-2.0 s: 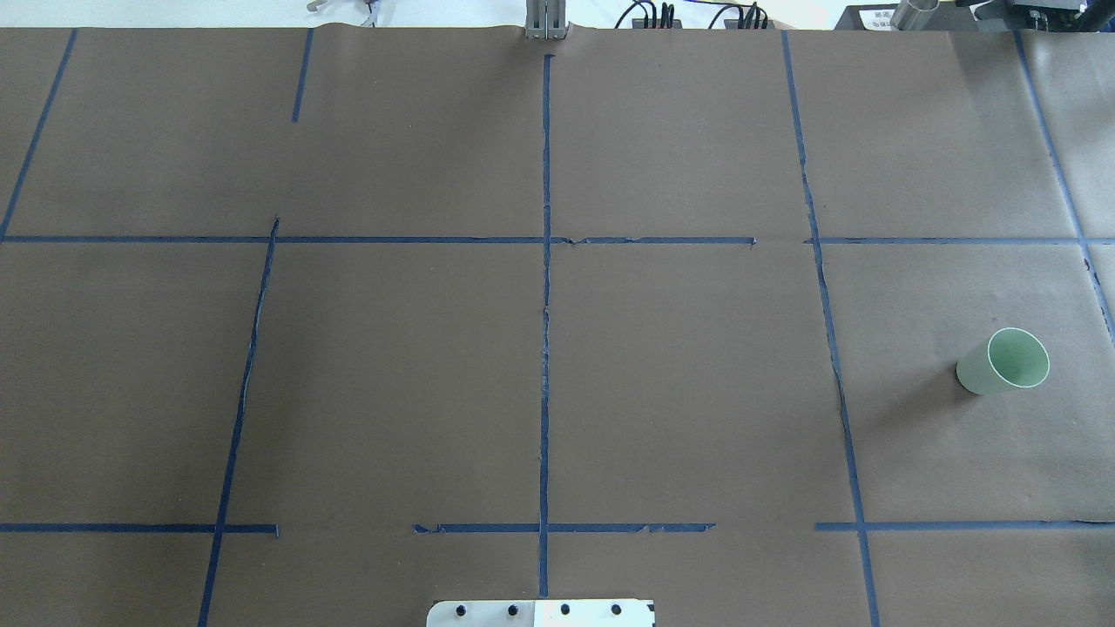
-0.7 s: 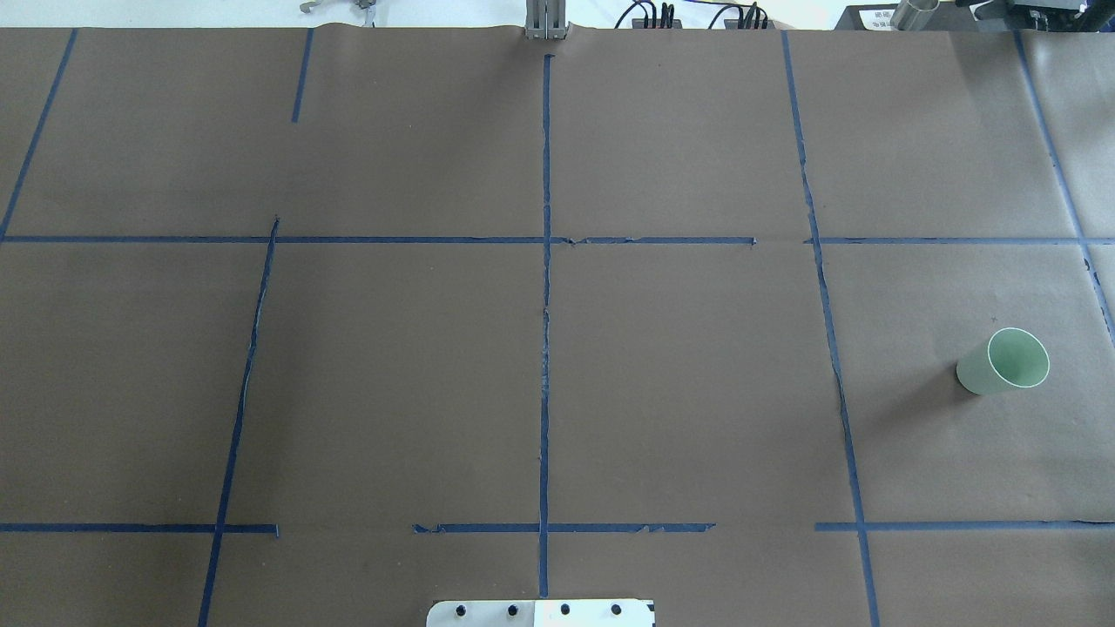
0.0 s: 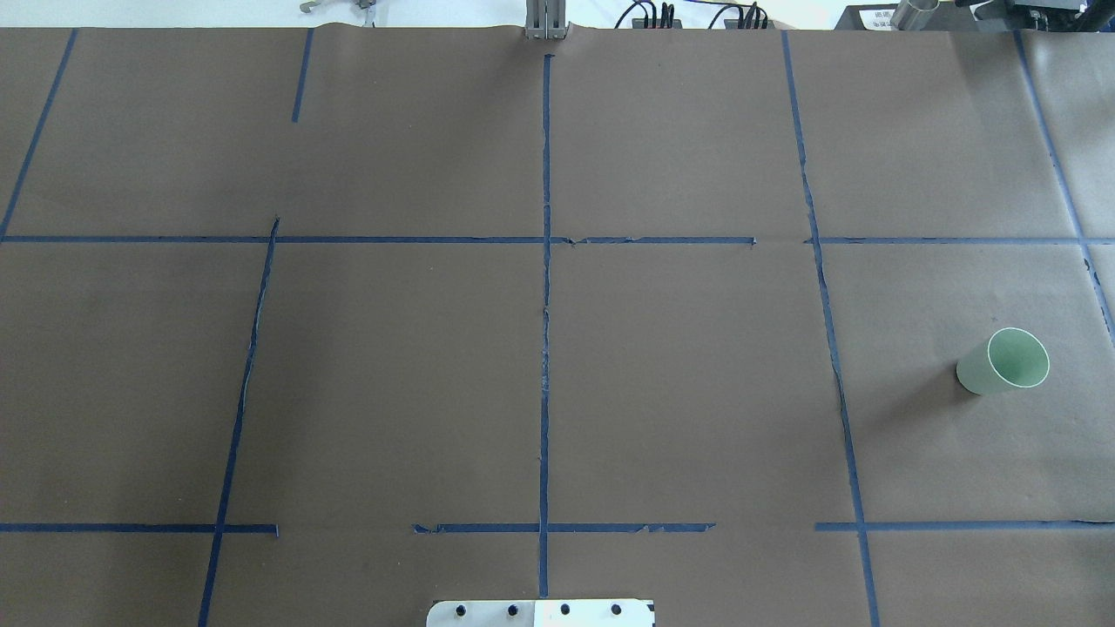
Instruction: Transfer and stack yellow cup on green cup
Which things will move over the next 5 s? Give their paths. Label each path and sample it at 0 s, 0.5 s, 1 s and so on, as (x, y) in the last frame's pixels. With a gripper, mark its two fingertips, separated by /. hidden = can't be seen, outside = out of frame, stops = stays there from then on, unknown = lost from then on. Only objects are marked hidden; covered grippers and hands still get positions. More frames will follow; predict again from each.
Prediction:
robot's left gripper: outside outside outside/(2, 365) outside outside outside outside outside outside outside outside

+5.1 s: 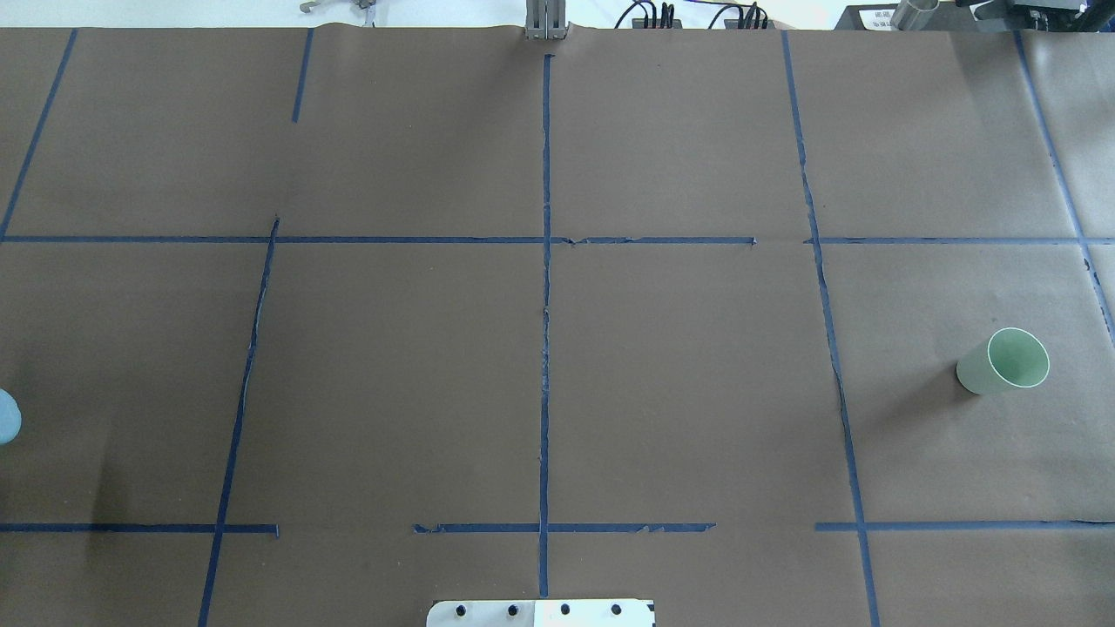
yellow cup: hidden hidden hidden hidden (290, 118) (421, 173) (501, 228) (532, 264) (537, 302) (545, 332) (552, 343)
robot's left gripper: outside outside outside (94, 134)/(148, 123) (278, 119)/(329, 126) (419, 173)/(463, 188) (500, 226)/(540, 250) (529, 259)/(568, 292) (533, 291)/(572, 330) (543, 318)/(581, 358) (554, 332)/(591, 372)
robot's right gripper: outside outside outside outside outside (1069, 212)/outside (914, 176)/(968, 168) (703, 208)/(766, 215) (603, 266)/(672, 278) (570, 310)/(640, 318) (563, 317)/(634, 325)

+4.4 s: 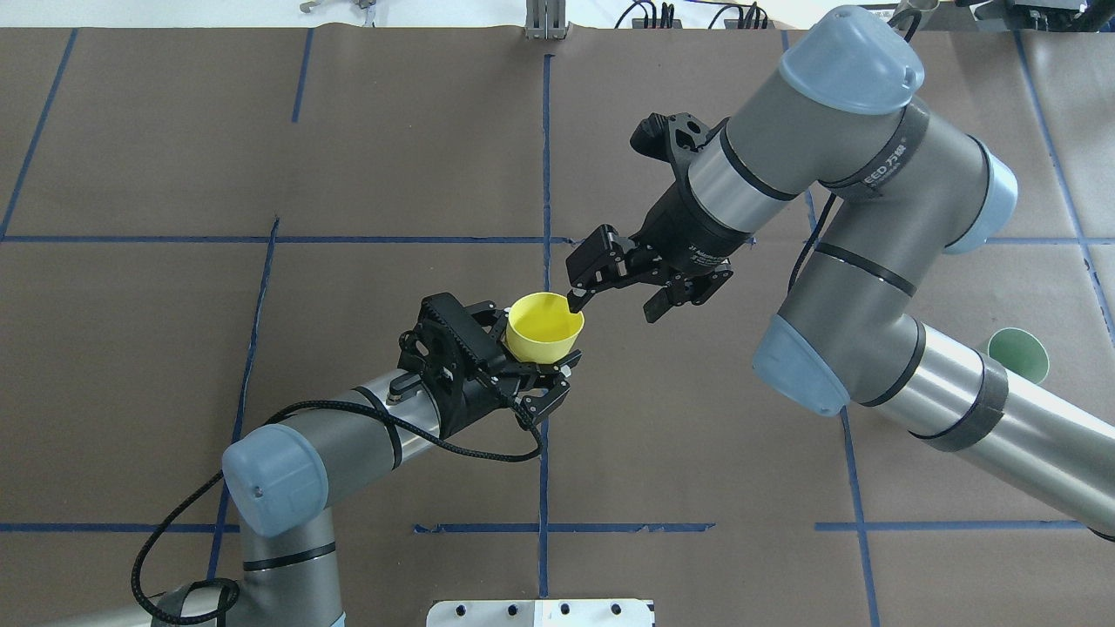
yellow cup: (544, 329) (550, 340) (557, 351) (562, 354) (567, 355) (569, 352) (570, 349) (596, 331) (748, 295) (898, 273) (990, 313)
robot's left gripper: (541, 313)/(578, 352) (552, 330)/(589, 371) (558, 337)/(596, 378) (562, 337)/(600, 379) (569, 335)/(608, 378) (563, 330)/(613, 385) (560, 327)/(613, 385) (557, 321)/(612, 378) (558, 324)/(614, 378) (549, 339)/(610, 377) (538, 343)/(600, 373)
robot's right gripper: (573, 305)/(643, 314) (565, 315)/(636, 322) (555, 338)/(626, 343) (555, 350)/(620, 354) (571, 359)/(595, 360) (580, 358)/(588, 359) (590, 346)/(596, 347) (638, 320)/(641, 321) (773, 264)/(776, 265) (956, 295)/(960, 297) (1055, 341)/(1059, 342)

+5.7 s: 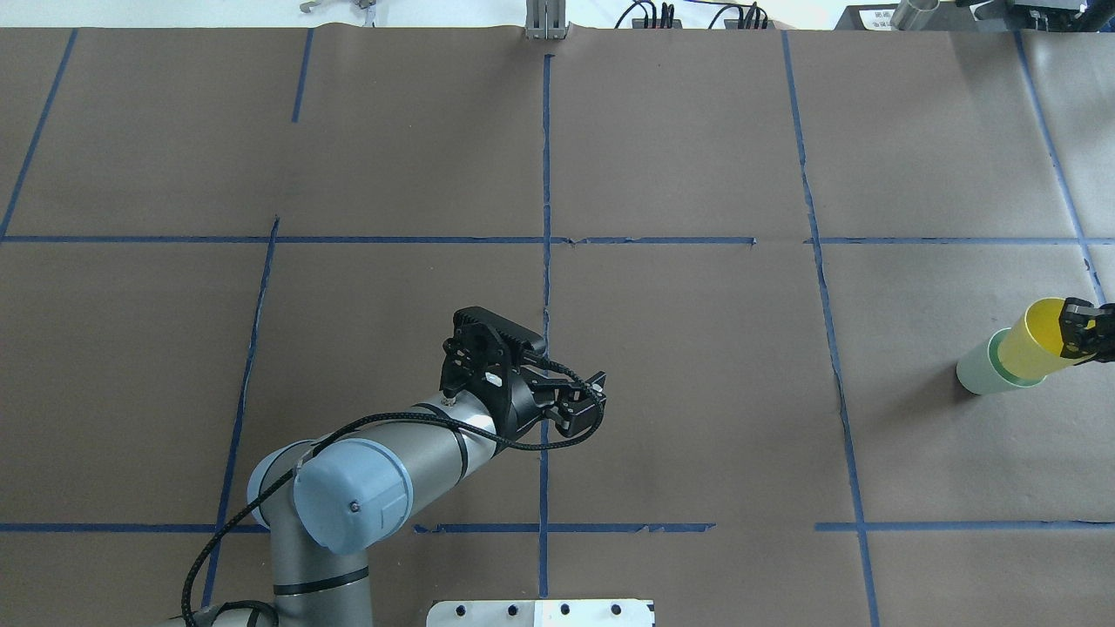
yellow cup: (1038, 340) (1031, 346) (1023, 352) stops
robot's left gripper: (540, 348)/(602, 378) (540, 349)/(602, 379) (528, 353)/(589, 378) (443, 323)/(501, 334) (246, 262)/(298, 270) (57, 230)/(102, 250) outside outside outside outside outside
robot's right gripper: (1065, 355)/(1069, 356) (1048, 349)/(1088, 367) (1037, 326)/(1113, 359) (1092, 306)/outside outside outside outside outside outside outside outside

